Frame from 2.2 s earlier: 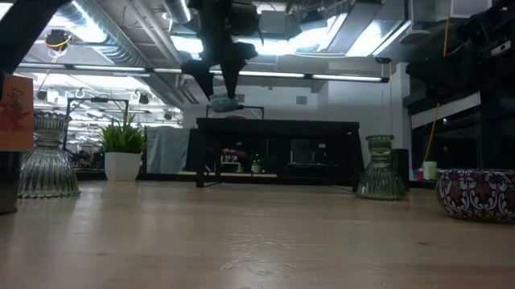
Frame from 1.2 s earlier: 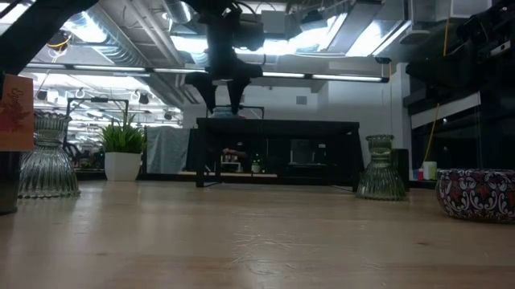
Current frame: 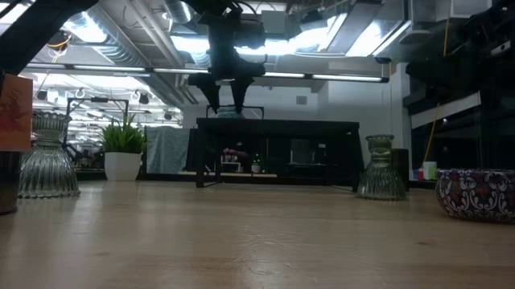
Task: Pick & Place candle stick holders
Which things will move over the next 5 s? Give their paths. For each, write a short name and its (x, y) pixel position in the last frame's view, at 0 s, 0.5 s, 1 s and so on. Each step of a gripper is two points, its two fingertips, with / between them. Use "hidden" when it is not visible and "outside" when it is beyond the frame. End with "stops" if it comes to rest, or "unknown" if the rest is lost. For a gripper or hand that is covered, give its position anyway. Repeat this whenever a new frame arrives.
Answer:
robot's left gripper: (219, 114)/(238, 112) (218, 113)/(239, 112) (222, 107)/(243, 104) (222, 90)/(241, 85) (227, 83)/(241, 77) (229, 92)/(241, 85) (203, 80)/(204, 61) (153, 82)/(130, 56) (141, 74)/(102, 46) (133, 68)/(88, 36) (138, 68)/(96, 39)

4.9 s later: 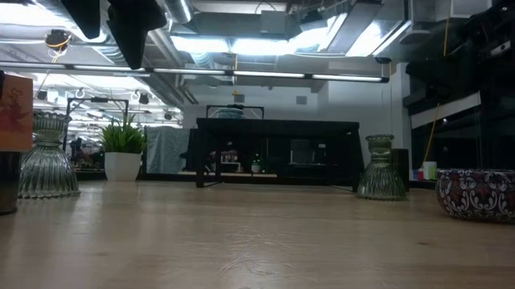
robot's left gripper: (138, 68)/(96, 39) (140, 68)/(97, 41) (141, 74)/(103, 54) (148, 61)/(113, 45) (156, 50)/(133, 36) (165, 61)/(151, 52) (162, 63)/(148, 50) (160, 62)/(144, 48) (159, 62)/(146, 47) (152, 60)/(135, 39) (146, 52)/(115, 25)

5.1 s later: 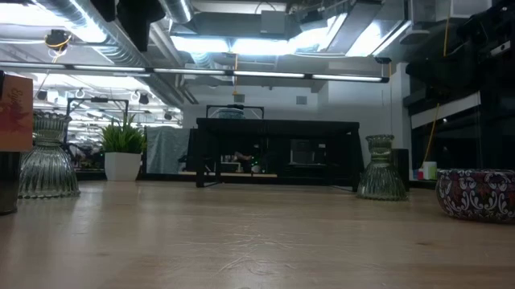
robot's left gripper: (144, 50)/(111, 22) (128, 33)/outside (124, 31)/outside (124, 31)/outside (102, 49)/(31, 7) (77, 83)/(8, 55) (74, 112)/(10, 96) (78, 128)/(27, 119) (82, 132)/(44, 122) (75, 131)/(48, 123) (72, 130)/(51, 124)

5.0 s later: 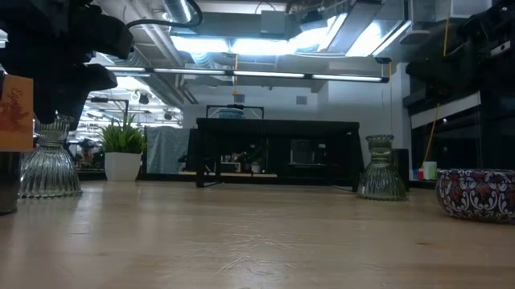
clear ribbed glass candlestick holder: (50, 158) (61, 140) (110, 102) (159, 84) (206, 75) (234, 79) (249, 90) (264, 100) (264, 100) (265, 100) (249, 101)
robot's left gripper: (72, 130)/(51, 124) (80, 114)/(62, 104) (126, 75)/(119, 61) (162, 60)/(162, 47) (205, 55)/(208, 45) (240, 61)/(245, 54) (256, 79)/(260, 74) (259, 84)/(264, 79) stops

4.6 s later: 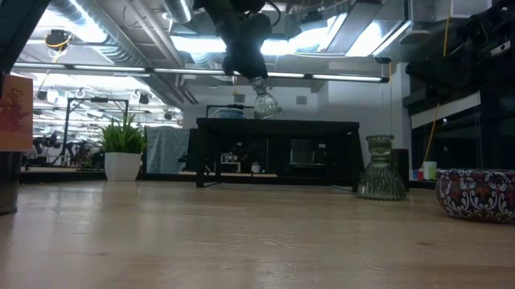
clear ribbed glass candlestick holder: (266, 100) (245, 101) (245, 101) (245, 101) (245, 101) (245, 101) (270, 104) stops
robot's left gripper: (261, 83)/(266, 77) (260, 83)/(266, 77) (253, 63)/(258, 57) (233, 67)/(234, 65) (224, 83)/(224, 83) (237, 93)/(237, 93) (254, 87)/(254, 87) (245, 83)/(245, 83) (221, 71)/(221, 71) (187, 67)/(187, 67) (101, 28)/(101, 27)

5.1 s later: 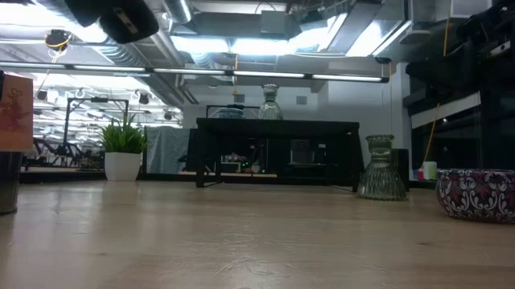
robot's left gripper: (88, 23)/(87, 22) (67, 39)/(24, 8) (64, 41)/outside (55, 40)/outside (62, 43)/outside (45, 32)/outside (31, 21)/outside (38, 41)/outside (52, 46)/outside (47, 53)/outside (45, 55)/outside

